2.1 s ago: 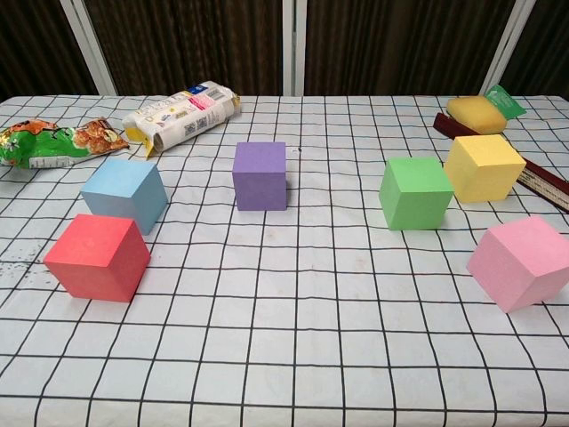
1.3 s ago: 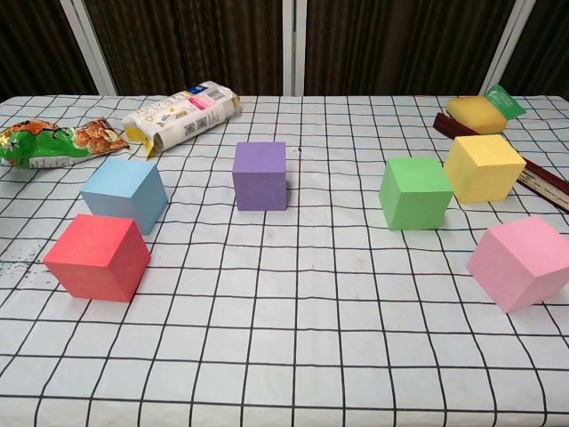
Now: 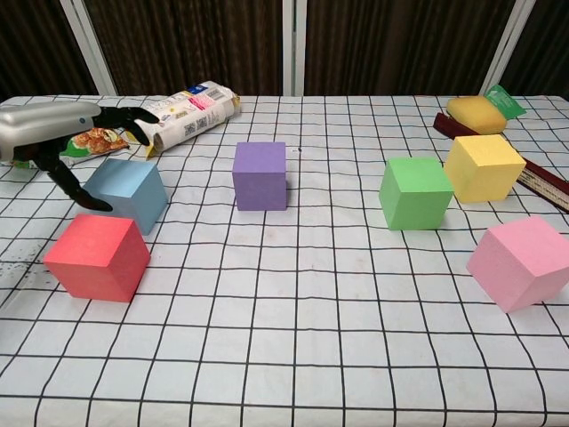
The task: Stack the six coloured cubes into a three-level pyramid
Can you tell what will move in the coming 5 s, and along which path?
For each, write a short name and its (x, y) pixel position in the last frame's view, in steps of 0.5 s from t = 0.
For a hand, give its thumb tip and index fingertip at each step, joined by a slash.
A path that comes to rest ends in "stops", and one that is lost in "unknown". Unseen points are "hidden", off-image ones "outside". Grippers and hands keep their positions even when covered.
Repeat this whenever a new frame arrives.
light blue cube: (124, 195) (129, 194) (155, 181) (180, 177) (201, 178) (212, 176) stops
left robot hand: (111, 209)/(148, 144) (120, 209)/(138, 160) (150, 193)/(157, 147) (179, 191)/(183, 144) (202, 192)/(204, 146) (213, 190)/(216, 144) (214, 187)/(216, 142) (215, 190)/(217, 144) (218, 189)/(218, 143) (220, 190)/(220, 144) (218, 198)/(225, 145)

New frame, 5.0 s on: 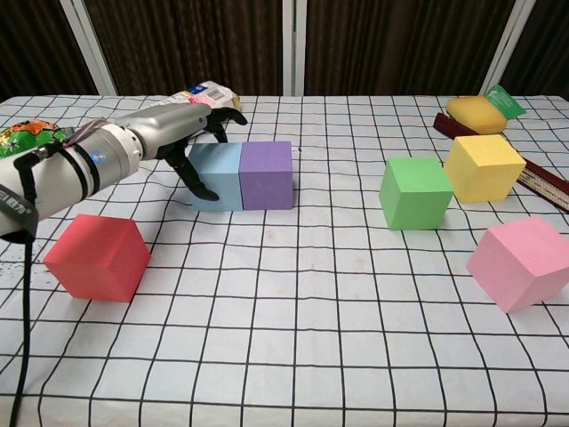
green cube: (415, 193) (415, 193) (415, 193) (415, 193) (415, 193) (415, 193) (415, 193) (415, 193) (411, 188) (384, 171) (345, 161)
left robot hand: (218, 198)/(225, 145) (222, 194)/(230, 144) (225, 195)/(233, 144) (219, 189)/(229, 140) (151, 166)/(163, 110) (37, 129)/(51, 61) outside outside outside outside outside
right robot hand: outside outside outside outside outside outside (500, 179)/(446, 103) (461, 208)/(425, 148) (436, 202)/(417, 153) (401, 181)/(392, 137) (360, 172)/(354, 128)

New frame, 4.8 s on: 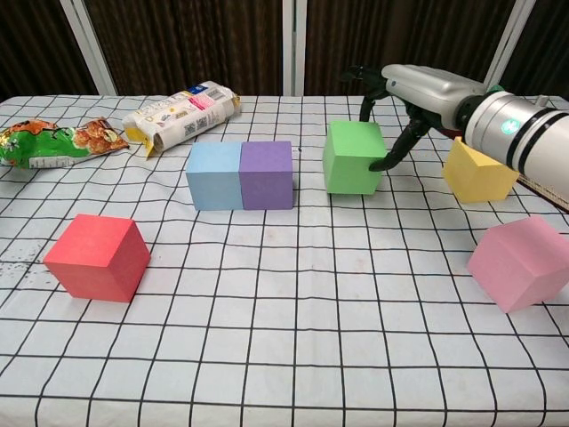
green cube: (354, 157) (332, 167) (322, 172) (320, 171) (318, 173) (318, 175) (315, 175) stops
right robot hand: (370, 168)/(364, 124) (345, 178)/(340, 134) (334, 183)/(330, 140) (332, 180)/(329, 138) (330, 182)/(326, 140) (330, 184)/(326, 142) (326, 183)/(323, 142) (323, 184)/(321, 143) (325, 189)/(314, 136) (338, 168)/(321, 92) (388, 104)/(379, 20)

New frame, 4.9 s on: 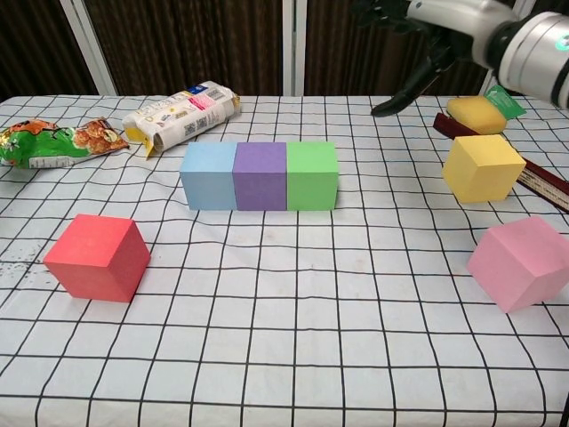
red cube: (99, 257) (99, 257) (99, 257) (97, 242) (121, 159) (181, 122) (216, 127) (216, 130) stops
left robot hand: outside (0, 245)/(43, 172) (49, 273)/(85, 199) (74, 263)/(94, 197) (105, 173)/(108, 117) (170, 131)/(167, 82) (207, 135)/(203, 90) (211, 134)/(214, 93) (126, 134)/(138, 78) (41, 134)/(58, 61) outside
right robot hand: (373, 113)/(360, 25) (448, 66)/(453, 0) (464, 71)/(476, 0) (479, 74)/(506, 0) (500, 64)/(536, 0) (519, 54)/(557, 0) (529, 56)/(567, 0) (531, 62)/(567, 0) (489, 68)/(505, 0) (376, 94)/(357, 19) (270, 137)/(244, 63)

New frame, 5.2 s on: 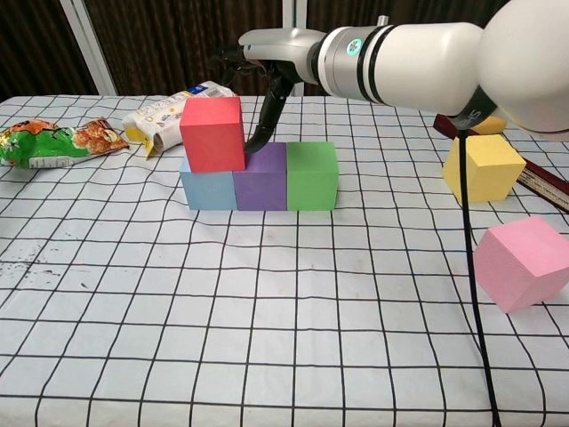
red cube: (213, 133) (213, 133) (213, 133) (214, 128) (227, 119) (231, 127) (228, 132) stops
right robot hand: (246, 149)/(224, 80) (224, 141)/(212, 90) (220, 145)/(217, 98) (215, 137)/(219, 93) (229, 129)/(234, 83) (234, 136)/(237, 91) (233, 141)/(234, 96) stops

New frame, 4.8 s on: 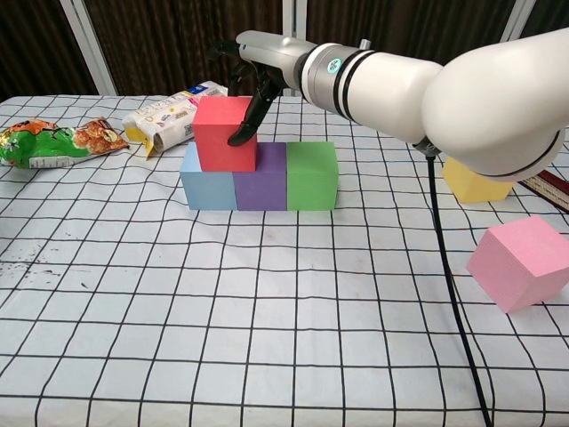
right robot hand: (229, 142)/(231, 98) (230, 142)/(233, 98) (229, 143)/(231, 99) (228, 144)/(230, 99) (228, 142)/(232, 98) (229, 143)/(232, 98) (230, 142)/(233, 97) (229, 143)/(232, 98) (229, 144)/(233, 100) (238, 145)/(231, 88) (260, 109)/(244, 38)

